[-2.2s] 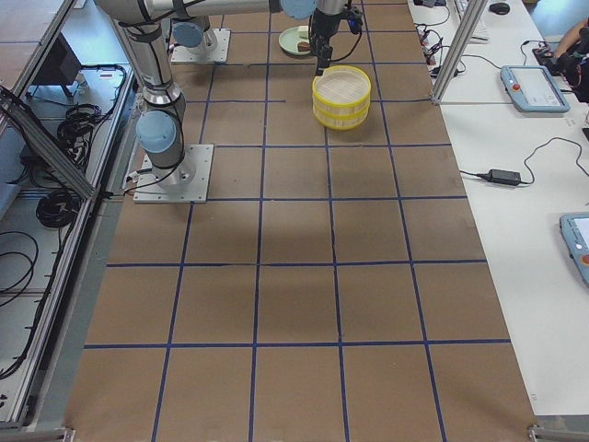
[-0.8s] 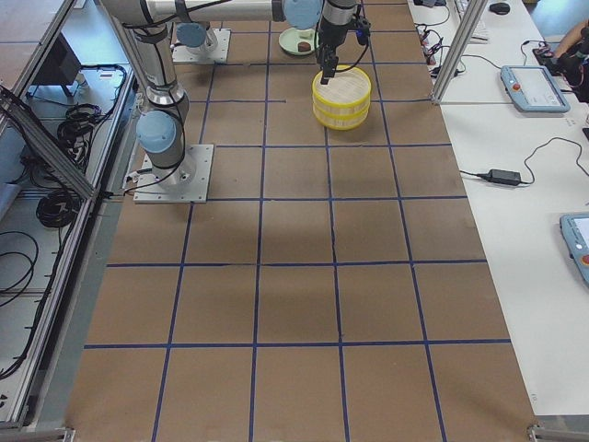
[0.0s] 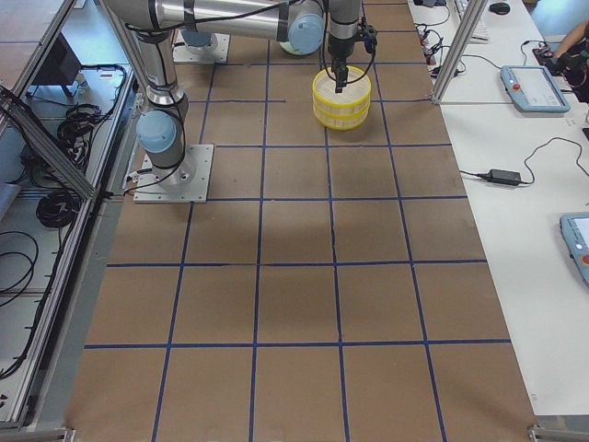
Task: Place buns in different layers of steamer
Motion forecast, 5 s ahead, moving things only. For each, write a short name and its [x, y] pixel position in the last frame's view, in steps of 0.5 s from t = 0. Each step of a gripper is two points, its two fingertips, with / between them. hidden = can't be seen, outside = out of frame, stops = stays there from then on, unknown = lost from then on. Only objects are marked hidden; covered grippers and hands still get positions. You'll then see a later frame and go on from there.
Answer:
yellow upper steamer layer: [341, 90] [341, 90] [341, 90] [341, 90] [341, 89] [343, 96] [350, 117] [354, 129] [353, 130] [353, 131] [357, 114]
robot's left gripper: [303, 8]/[301, 21] [305, 16]/[302, 28] [306, 20]/[303, 32] [306, 24]/[304, 32] [310, 21]/[310, 22] [319, 16]/[319, 17] [332, 25]/[332, 26] [346, 55]/[346, 55] [341, 74]/[343, 77] [341, 59]/[344, 69] [327, 43]/[325, 56]
robot's right gripper: [335, 72]/[339, 92] [348, 75]/[353, 93] [353, 90]/[357, 107] [349, 101]/[351, 113] [348, 107]/[348, 109] [351, 105]/[351, 106] [364, 130]/[365, 132] [362, 150]/[362, 151] [360, 152]/[361, 154] [359, 151]/[360, 152] [364, 129]/[364, 131]

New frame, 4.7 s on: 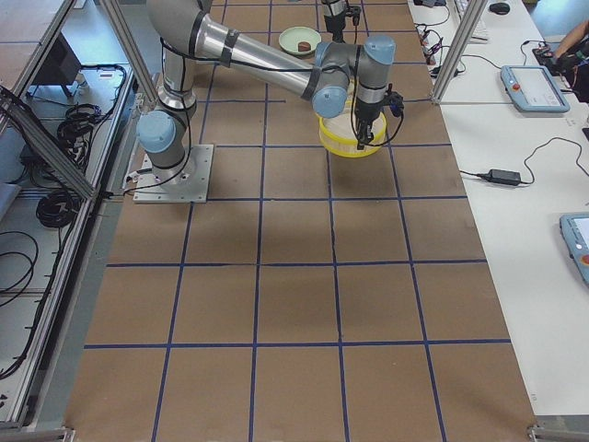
yellow upper steamer layer: [352, 131] [359, 107] [358, 95] [352, 88] [346, 89] stops
brown bun: [304, 46] hidden hidden hidden hidden hidden hidden hidden hidden [332, 45] [346, 60]
robot's left gripper: [341, 51]/[340, 62] [319, 37]/[318, 51] [306, 29]/[305, 42] [308, 29]/[308, 41] [310, 32]/[310, 43] [306, 37]/[307, 45] [303, 42]/[303, 47] [309, 39]/[309, 40] [318, 34]/[318, 35] [336, 40]/[336, 40] [347, 57]/[348, 57]
robot's right gripper: [360, 147]/[360, 149] [363, 122]/[363, 123] [356, 108]/[355, 109] [348, 103]/[348, 104] [345, 105]/[345, 106] [343, 105]/[343, 106] [343, 105]/[343, 107] [350, 95]/[349, 107] [350, 70]/[347, 90] [336, 54]/[337, 74] [329, 60]/[330, 78]

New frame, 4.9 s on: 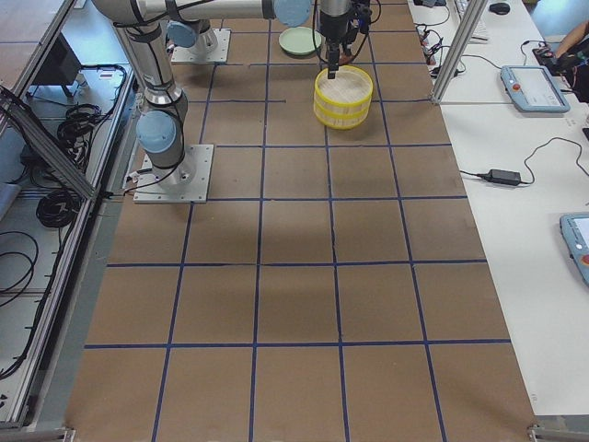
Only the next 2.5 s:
brown bun: [345, 58] [352, 72] [358, 81] stops
robot's left gripper: [346, 54]/[347, 54] [343, 59]/[355, 58] [344, 51]/[350, 54] [337, 22]/[338, 28] outside/[319, 5] outside

